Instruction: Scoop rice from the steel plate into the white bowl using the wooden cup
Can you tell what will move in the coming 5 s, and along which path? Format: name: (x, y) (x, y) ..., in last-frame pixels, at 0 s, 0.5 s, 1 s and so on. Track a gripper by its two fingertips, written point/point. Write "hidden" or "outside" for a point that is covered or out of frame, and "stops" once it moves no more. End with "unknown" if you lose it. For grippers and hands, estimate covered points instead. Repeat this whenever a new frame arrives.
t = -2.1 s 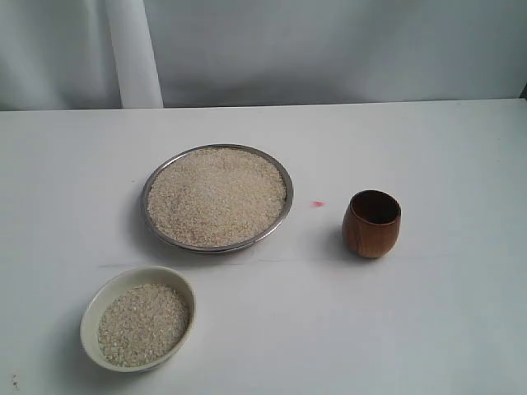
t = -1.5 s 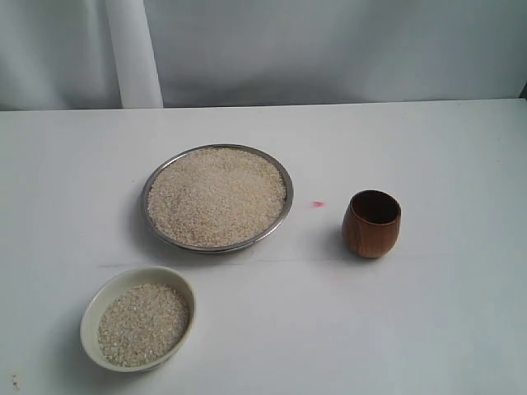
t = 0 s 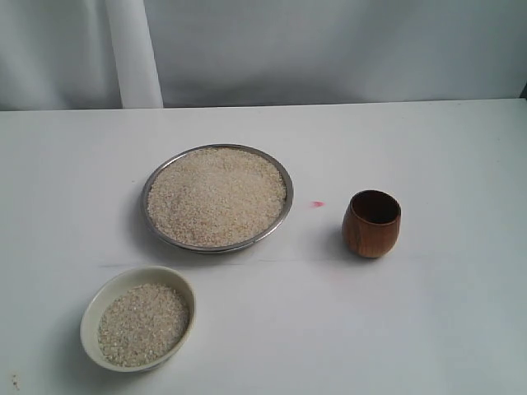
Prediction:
robot's right gripper: outside outside outside outside outside (500, 72)/(509, 70) (415, 127)/(492, 114) (415, 124)/(492, 111) (409, 130)/(502, 106) (396, 160)/(482, 140) (352, 211)/(421, 183)

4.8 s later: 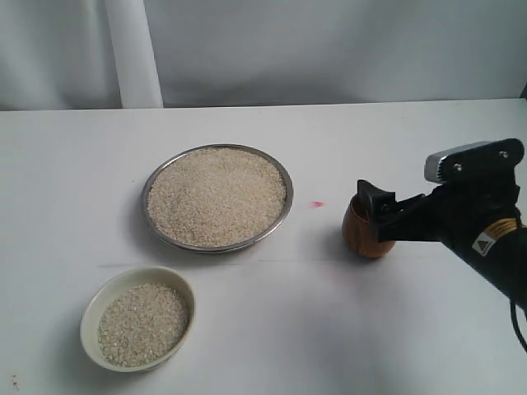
wooden cup: (371, 224) (371, 224) (371, 224) (371, 224) (371, 224) (371, 224) (369, 221) (369, 219) (372, 217) (373, 217) (366, 201)
robot's right gripper: (362, 187)/(436, 165) (347, 235)/(413, 201) (351, 250)/(416, 221) (352, 230)/(417, 206) (333, 224)/(391, 197) (330, 230)/(387, 203) (328, 223)/(385, 197) (337, 226)/(379, 207) (340, 224)/(382, 206) (342, 223)/(384, 206) (341, 212)/(384, 195)

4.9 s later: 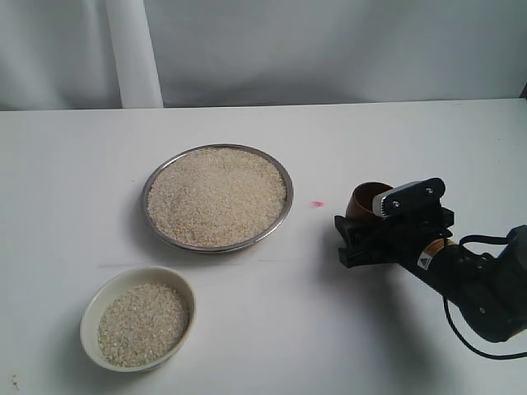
wooden cup: (374, 215) (334, 146) (290, 73) hidden (245, 126) (259, 142) (269, 154) (272, 160) (265, 165) (252, 174) hidden
robot's right gripper: (341, 221)/(384, 203) (338, 174)/(383, 147) (289, 113)/(315, 55) (273, 134)/(265, 78) (267, 147)/(244, 100) (277, 160)/(250, 118) (294, 165)/(263, 128) (297, 172)/(266, 136) (276, 183)/(245, 148) (270, 192)/(241, 155) (251, 203)/(227, 163)

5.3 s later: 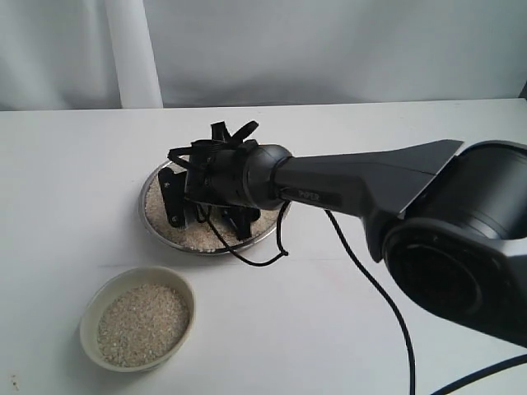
wooden cup: hidden hidden hidden (195, 149) (195, 109) (172, 162) (163, 227) hidden (176, 244) (173, 240) (160, 237)
robot's right gripper: (242, 208)/(231, 163) (225, 210)/(227, 164) (212, 207)/(226, 165) (189, 168)/(216, 127) (189, 121)/(222, 75) (172, 191)/(192, 133) (166, 257)/(167, 195) (175, 260)/(158, 200) (189, 265)/(158, 212) (200, 247)/(162, 199) (184, 256)/(137, 212)

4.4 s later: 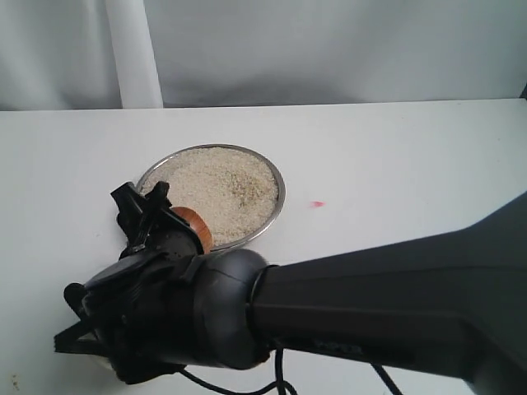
wooden cup: (177, 240) (164, 238) (150, 236) (145, 228) (145, 230) (153, 225) hidden (262, 91) (245, 145) hidden hidden
robot's right gripper: (196, 257)/(159, 208) (185, 258)/(141, 212) (190, 239)/(134, 203) (174, 235)/(110, 205) (172, 233)/(109, 201) (164, 235)/(133, 175) (239, 120)/(235, 53) (271, 115)/(258, 61) (273, 155)/(251, 114) (281, 161)/(253, 125) (273, 161)/(244, 126)

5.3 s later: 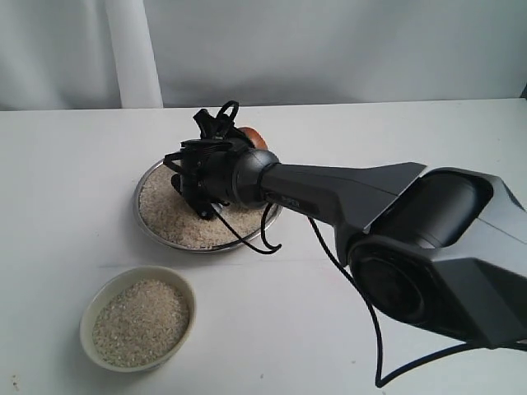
wooden cup: (242, 153) (234, 164) (228, 172) hidden hidden hidden (179, 170) (184, 140) (185, 101) (155, 158) (156, 227)
steel plate of rice: (209, 198) (207, 198) (205, 198) (204, 198) (202, 198) (198, 197) (192, 196) stops
robot's right gripper: (261, 166)/(232, 132) (244, 183)/(216, 148) (231, 195)/(208, 156) (216, 202)/(201, 159) (199, 206)/(203, 162) (185, 202)/(200, 161) (170, 200)/(191, 161) (184, 173)/(209, 134) (182, 125)/(211, 81) (145, 202)/(154, 141) (187, 277)/(176, 216)

